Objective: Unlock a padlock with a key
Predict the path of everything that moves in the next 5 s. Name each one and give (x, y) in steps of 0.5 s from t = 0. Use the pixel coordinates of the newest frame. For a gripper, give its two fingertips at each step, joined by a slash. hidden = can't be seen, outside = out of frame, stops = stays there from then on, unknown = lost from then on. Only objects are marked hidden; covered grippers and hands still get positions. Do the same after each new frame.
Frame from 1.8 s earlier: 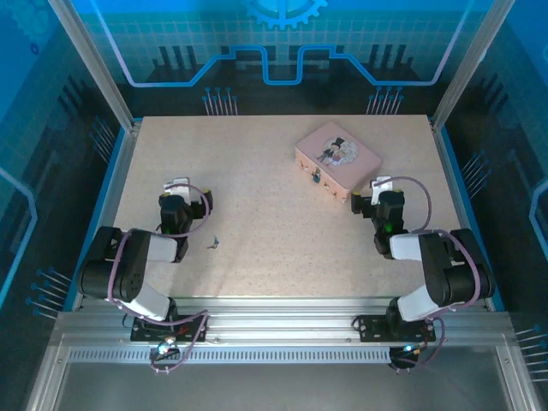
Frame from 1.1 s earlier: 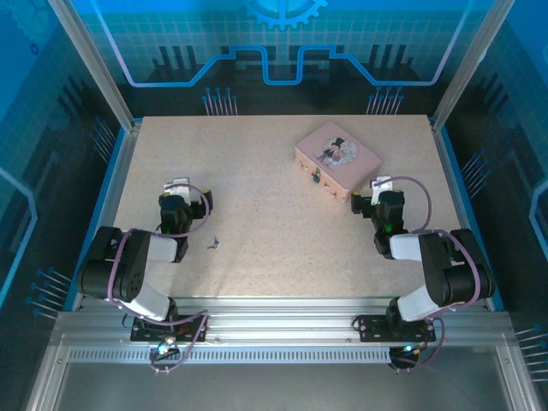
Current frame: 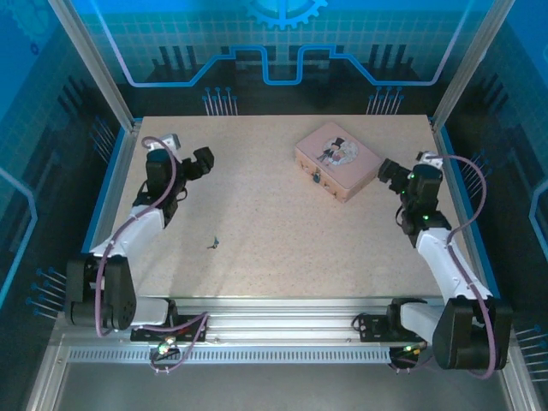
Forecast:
pink tin box with cartoon lid: (337, 161) (337, 161) (337, 161) (331, 163) (306, 177) (296, 183) (298, 186) (301, 189) (299, 189) (296, 184) (294, 182)
small blue padlock: (316, 177) (316, 177) (316, 177) (310, 179) (282, 193) (271, 198) (275, 202) (282, 208) (292, 214) (294, 211) (292, 209)
robot's left gripper: (175, 157)/(202, 148) (225, 174)/(250, 169) (235, 196)/(259, 192) (233, 200)/(258, 196) (232, 195)/(257, 191) (232, 159)/(257, 154) (251, 153)/(272, 151) (262, 172)/(280, 172) (258, 191)/(276, 190) (255, 191)/(273, 189) (251, 190)/(273, 188)
robot's right gripper: (392, 160)/(420, 175) (374, 146)/(397, 161) (356, 128)/(378, 140) (331, 130)/(353, 138) (305, 153)/(323, 155) (311, 156)/(335, 158) (322, 199)/(345, 208) (313, 202)/(333, 212) (317, 187)/(337, 196) (311, 176)/(331, 183) (309, 174)/(331, 182)

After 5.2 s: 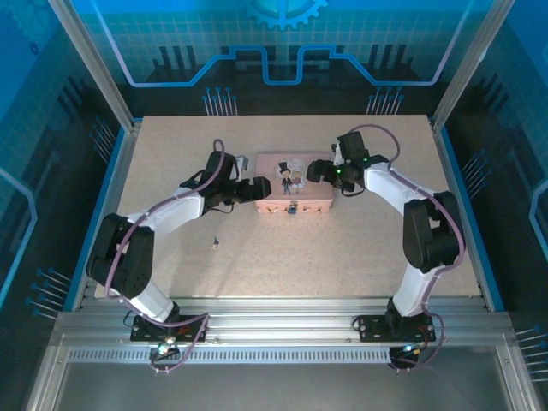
small keys on a ring: (216, 243) (216, 243) (216, 243) hidden hidden (215, 246) (227, 237) (250, 220) (272, 204) (291, 202) (295, 203)
robot's left gripper: (244, 188)/(267, 185) (215, 191)/(241, 183) (201, 226)/(225, 214) (199, 245)/(221, 233) (206, 242)/(220, 236) (210, 239)/(218, 236) (213, 237)/(213, 236) (225, 210)/(226, 209) (266, 186)/(266, 186) (293, 189)/(294, 189) (297, 190)/(297, 190)
robot's right gripper: (311, 173)/(334, 181) (320, 181)/(344, 187) (314, 213)/(337, 215) (296, 232)/(320, 231) (295, 232)/(320, 231) (295, 233)/(320, 233) (296, 232)/(321, 232) (301, 230)/(324, 231) (306, 210)/(318, 207) (299, 201)/(308, 192) (295, 206)/(303, 195)

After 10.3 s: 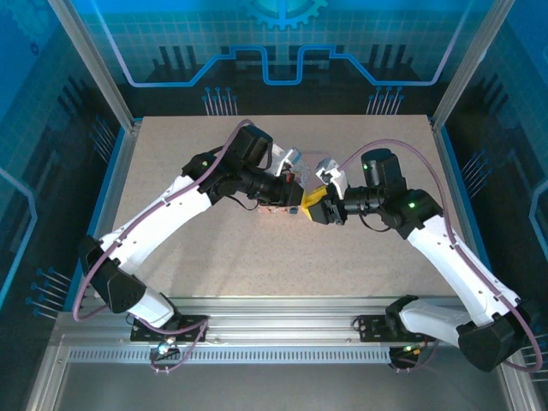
small keys on a ring: (301, 206) (300, 206) (300, 207) (300, 206) (301, 197) (303, 190) (308, 183) stops
robot's left gripper: (304, 197)/(304, 197) (304, 197)/(304, 197) (303, 197)/(304, 197) (296, 195)/(305, 197) (275, 182)/(287, 181) (285, 178)/(292, 177) (301, 173)/(304, 174) (306, 177)/(307, 177) stops
robot's right gripper: (303, 206)/(307, 199) (303, 206)/(306, 200) (303, 205)/(304, 204) (302, 205)/(303, 204) (308, 198)/(308, 198) (310, 188)/(310, 188) (315, 178)/(315, 178) stops

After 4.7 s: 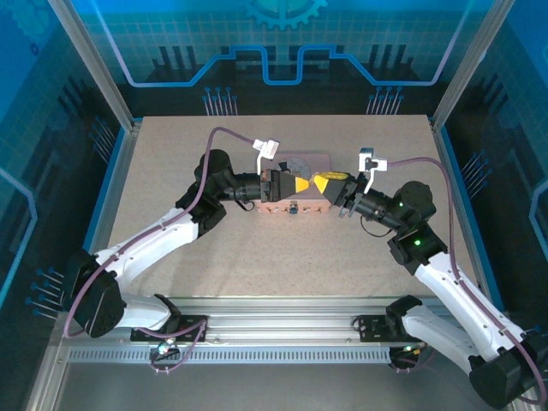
small keys on a ring: (311, 182) (311, 183) (310, 184) (309, 185) (306, 187) (304, 196) (303, 211) (301, 218) (301, 217) (302, 215) (304, 210)
robot's left gripper: (308, 177)/(308, 177) (307, 177)/(308, 177) (307, 176)/(308, 178) (307, 176)/(308, 177) (305, 178)/(305, 178) (292, 197)/(292, 197) (292, 212)/(292, 212) (298, 213)/(298, 213) (298, 213)/(298, 213) (296, 210)/(301, 214) (290, 198)/(298, 203)
robot's right gripper: (318, 175)/(318, 175) (318, 177)/(318, 177) (317, 179)/(317, 178) (317, 178)/(317, 178) (319, 188)/(324, 186) (329, 207)/(338, 208) (314, 209)/(319, 209) (305, 213)/(307, 210) (304, 215)/(304, 213) (305, 216)/(306, 216) (310, 209)/(310, 209)

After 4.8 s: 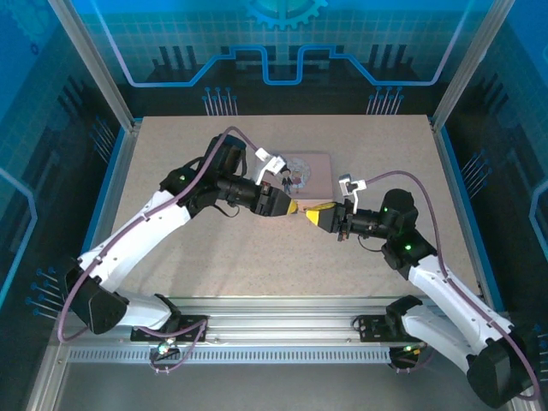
pink tin box with cartoon lid: (294, 182) (294, 182) (294, 182) (294, 182) (294, 182) (293, 182) (292, 184) (289, 189) (286, 190) (285, 191) (289, 187)
small blue padlock: hidden hidden (294, 209) (294, 209) (294, 209) (293, 210) (292, 213) (288, 216) (283, 218) (282, 218) (286, 215)
small keys on a ring: (302, 211) (306, 210) (316, 178) (319, 149) (314, 135) (302, 142) (291, 152) stops
robot's left gripper: (289, 200)/(296, 204) (280, 202)/(298, 207) (269, 218)/(292, 223) (280, 217)/(303, 222) (285, 216)/(307, 223) (287, 212)/(308, 218) (287, 212)/(308, 218) (285, 215)/(306, 222) (277, 214)/(298, 221) (273, 211)/(296, 219) (279, 212)/(301, 220)
robot's right gripper: (309, 211)/(309, 210) (313, 208)/(313, 208) (321, 177)/(321, 177) (324, 147)/(324, 147) (318, 134)/(318, 134) (306, 135)/(307, 135) (293, 149)/(294, 149) stops

